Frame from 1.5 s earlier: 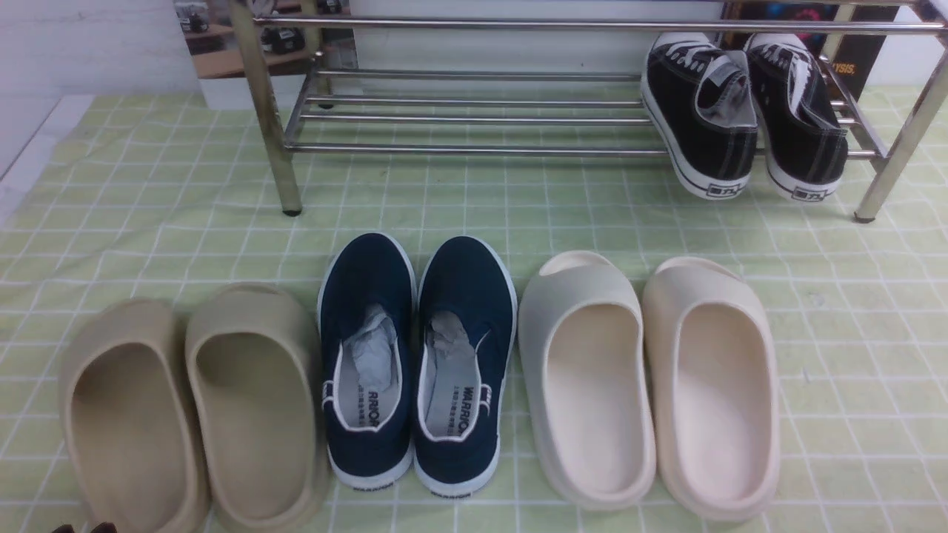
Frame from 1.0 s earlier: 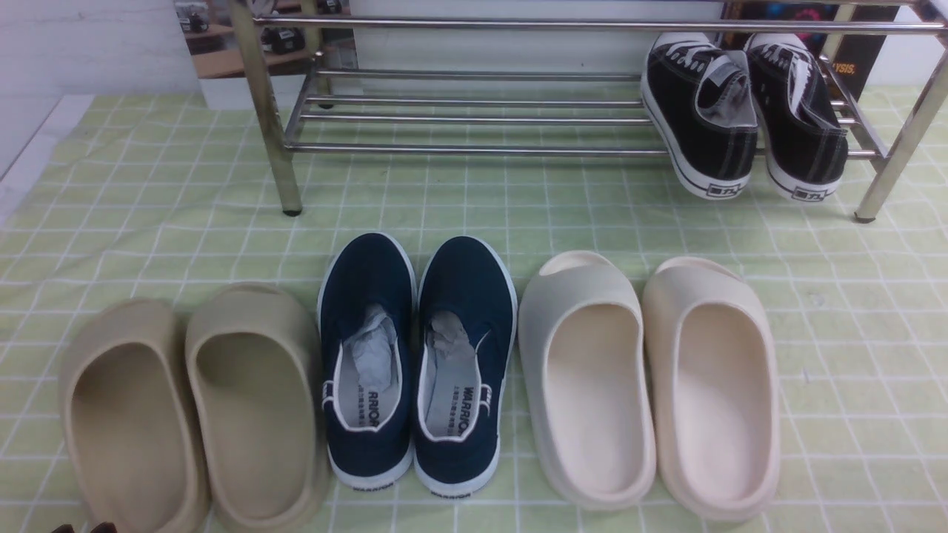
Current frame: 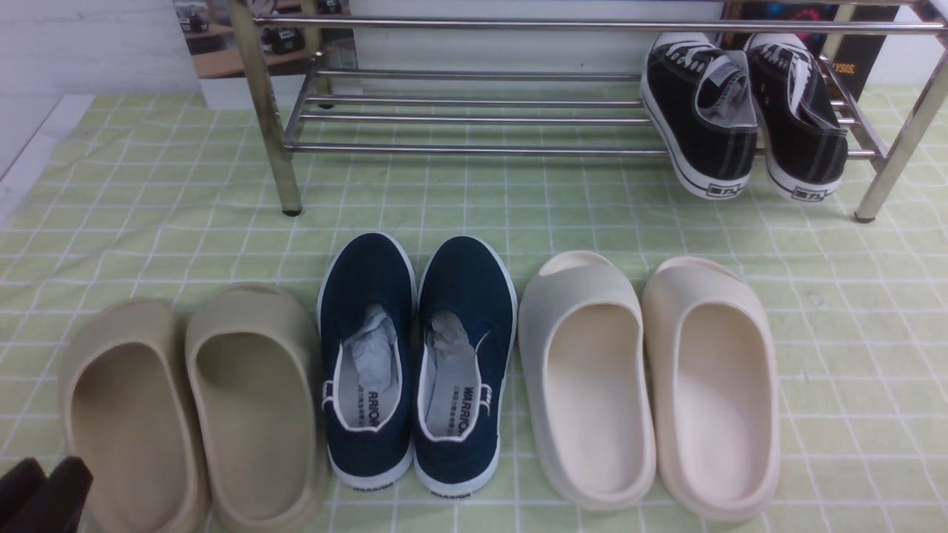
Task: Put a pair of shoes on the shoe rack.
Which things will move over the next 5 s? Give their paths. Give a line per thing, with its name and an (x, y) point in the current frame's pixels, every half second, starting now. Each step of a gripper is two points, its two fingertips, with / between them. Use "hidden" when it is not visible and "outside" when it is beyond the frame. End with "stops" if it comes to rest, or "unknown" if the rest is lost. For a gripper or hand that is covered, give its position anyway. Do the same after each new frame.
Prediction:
navy canvas shoe: (367, 360) (367, 360) (367, 360) (367, 360) (367, 360) (382, 292) (407, 179) (424, 92) (413, 108) (413, 108) (407, 114)
robot's left gripper: (43, 480)/(84, 479) outside (127, 256)/(127, 255) (319, 344)/(319, 344) (333, 376)/(372, 369) (351, 310)/(354, 309) (400, 154)/(402, 153) (406, 89)/(418, 85) (367, 70)/(415, 62) (509, 112)/(509, 112) (448, 133)/(448, 133)

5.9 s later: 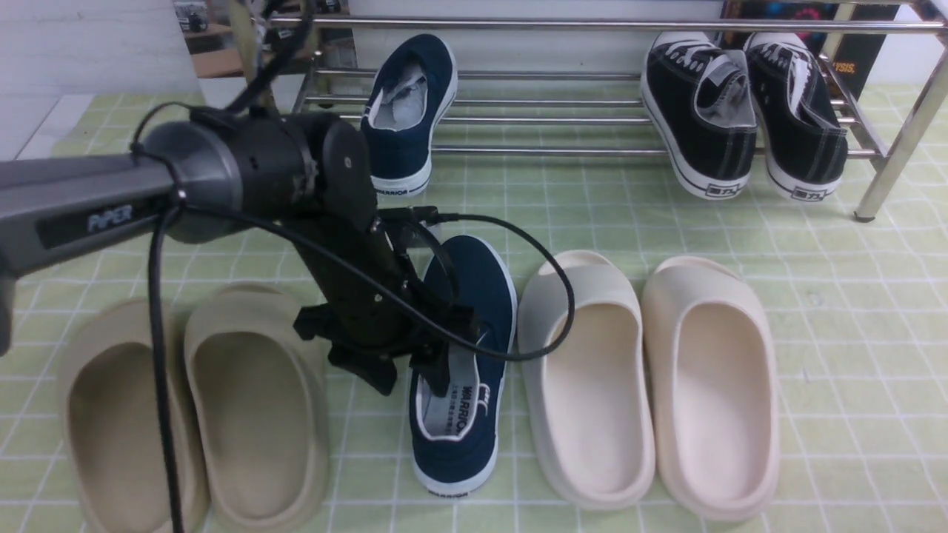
navy canvas shoe: (462, 364) (495, 212) (521, 148) (512, 107) (511, 124) (511, 126) (511, 126) (510, 116) stops
robot's left gripper: (409, 383)/(459, 382) (456, 302)/(458, 301) (512, 170)/(513, 170) (501, 131)/(503, 131) (493, 124)/(528, 111) (519, 47)/(528, 45) (570, 249)/(570, 249) (553, 183)/(553, 183) (528, 159)/(528, 159) outside (285, 341)/(285, 341)

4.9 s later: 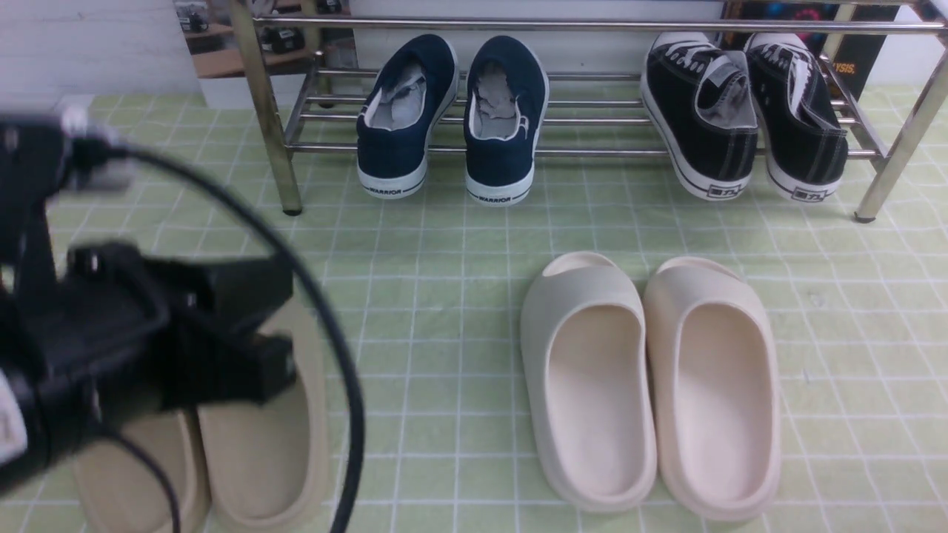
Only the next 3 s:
robot's left gripper: (292, 258)/(292, 258) (240, 475)/(240, 475) (81, 529)/(81, 529) outside stops

